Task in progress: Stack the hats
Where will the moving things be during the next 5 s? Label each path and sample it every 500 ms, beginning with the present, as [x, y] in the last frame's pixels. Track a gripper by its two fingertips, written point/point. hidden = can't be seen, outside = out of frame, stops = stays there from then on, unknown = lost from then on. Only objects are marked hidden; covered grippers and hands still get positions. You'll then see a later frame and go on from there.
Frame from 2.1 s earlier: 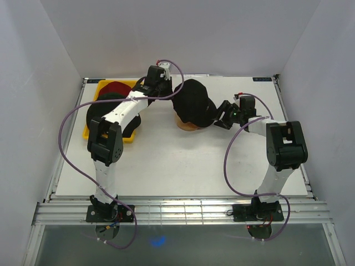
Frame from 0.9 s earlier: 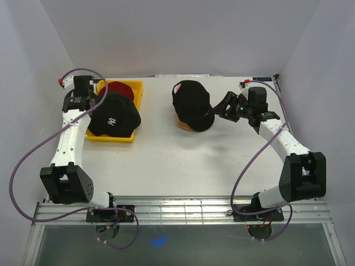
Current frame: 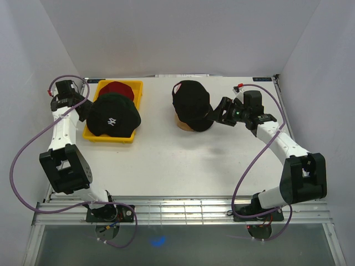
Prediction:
black cap with white NY logo: [109, 118] [109, 118] [109, 118] [105, 113] [111, 106] [127, 103] [138, 103] [147, 99] [161, 90] [190, 70] [195, 76]
robot's left gripper: [87, 115]/[92, 108] [90, 116]/[94, 111] [93, 114]/[93, 114] [89, 99]/[89, 99] [99, 87]/[99, 87] [115, 83]/[115, 83] [127, 84]/[127, 84] [127, 87]/[127, 87] [132, 82]/[135, 78] [132, 74]/[140, 65] [149, 83]/[155, 75]
robot's right gripper: [208, 117]/[216, 120] [208, 117]/[216, 120] [205, 118]/[213, 120] [189, 118]/[197, 119] [159, 121]/[165, 122] [144, 128]/[151, 129] [141, 125]/[149, 127] [149, 113]/[152, 114] [173, 92]/[173, 92] [203, 74]/[203, 74] [208, 81]/[208, 81]

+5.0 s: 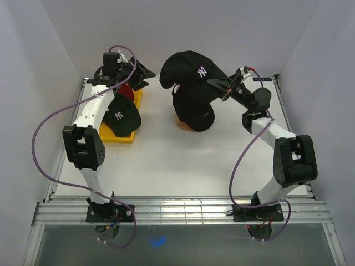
black cap with white NY logo: [194, 76] [197, 83] [199, 89] [200, 95] [200, 100] [200, 102] [198, 104] [198, 104] stops
robot's left gripper: [148, 83]/[154, 75] [158, 77]/[163, 70] [168, 83]/[173, 76] [169, 84]/[173, 79] [172, 82]/[176, 78] [171, 82]/[176, 78] [171, 82]/[175, 78] [171, 82]/[176, 79] [171, 82]/[175, 79] [171, 82]/[176, 79] [174, 85]/[179, 82]
robot's right gripper: [207, 80]/[207, 80] [210, 87]/[210, 87] [214, 91]/[214, 92] [214, 101]/[214, 101] [215, 105]/[213, 108] [216, 104]/[213, 110] [214, 116]/[212, 122] [212, 118]/[212, 124] [210, 123]/[211, 129] stops

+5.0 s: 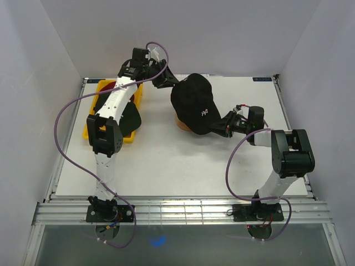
robot's left gripper: [174, 85]/[179, 83] [178, 85]/[178, 85] [178, 86]/[178, 86] [177, 88]/[177, 88] [172, 90]/[178, 89] [170, 85]/[181, 83] [170, 94]/[179, 93] [184, 110]/[192, 109] [178, 104]/[187, 102] [169, 95]/[179, 92] [159, 107]/[167, 103]
robot's right gripper: [209, 125]/[210, 128] [211, 126]/[212, 128] [215, 125]/[216, 127] [220, 121]/[220, 123] [223, 128]/[225, 130] [229, 111]/[233, 116] [220, 90]/[226, 95] [207, 99]/[214, 102] [206, 113]/[213, 116] [209, 112]/[217, 115] [209, 104]/[216, 108]

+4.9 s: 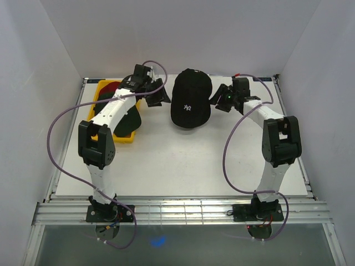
robot's left gripper: [161, 104]/[170, 101] [163, 112]/[170, 109] [160, 112]/[166, 108] [164, 114]/[170, 111] [166, 116]/[171, 114] [170, 122]/[175, 120] [169, 117]/[174, 115] [169, 119]/[174, 117] [169, 119]/[174, 117] [170, 119]/[174, 117] [173, 120]/[177, 119]
robot's right gripper: [209, 102]/[216, 107] [210, 106]/[217, 111] [211, 105]/[218, 109] [210, 111]/[217, 115] [207, 113]/[214, 116] [201, 118]/[209, 121] [212, 107]/[219, 112] [207, 83]/[214, 88] [203, 74]/[207, 78] [202, 71]/[202, 71] [201, 72]/[201, 73]

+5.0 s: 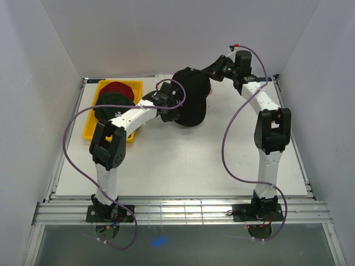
robot's left gripper: [172, 120]/[177, 119] [175, 123]/[178, 122] [176, 128]/[178, 127] [166, 116]/[175, 114] [159, 114]/[164, 111] [165, 111]/[171, 108] [171, 114]/[175, 112] [174, 116]/[176, 116] [178, 122]/[178, 122] [176, 129]/[176, 129] [174, 125]/[175, 125]
robot's right gripper: [201, 72]/[201, 73] [202, 73]/[202, 73] [203, 77]/[205, 79] [204, 81]/[210, 86] [206, 74]/[213, 81] [205, 70]/[212, 77] [200, 65]/[207, 70] [199, 72]/[201, 73] [199, 72]/[202, 75] [198, 73]/[206, 77] [200, 75]/[208, 81]

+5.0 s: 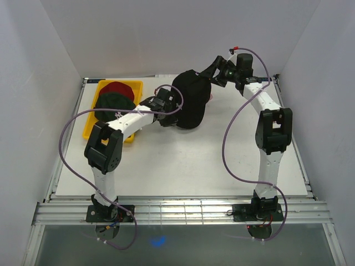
dark green NY cap: [118, 114] [118, 114] [118, 114] [118, 114] [119, 114] [118, 109] [136, 89] [172, 78] [188, 81] [188, 85] [188, 88]
robot's left gripper: [174, 125]/[175, 125] [164, 115]/[171, 113] [113, 112]/[123, 104] [105, 104]/[113, 98] [108, 102]/[111, 100] [108, 93]/[108, 93] [113, 53]/[113, 53] [161, 53]/[161, 53] [181, 74]/[181, 74] [180, 88]/[180, 88] [180, 87]/[180, 87]
robot's right gripper: [200, 75]/[208, 81] [203, 74]/[212, 82] [216, 66]/[224, 75] [204, 86]/[214, 91] [204, 87]/[215, 93] [204, 88]/[215, 94] [204, 82]/[215, 86] [207, 80]/[218, 86] [214, 78]/[224, 84] [213, 74]/[224, 81] [212, 65]/[220, 69]

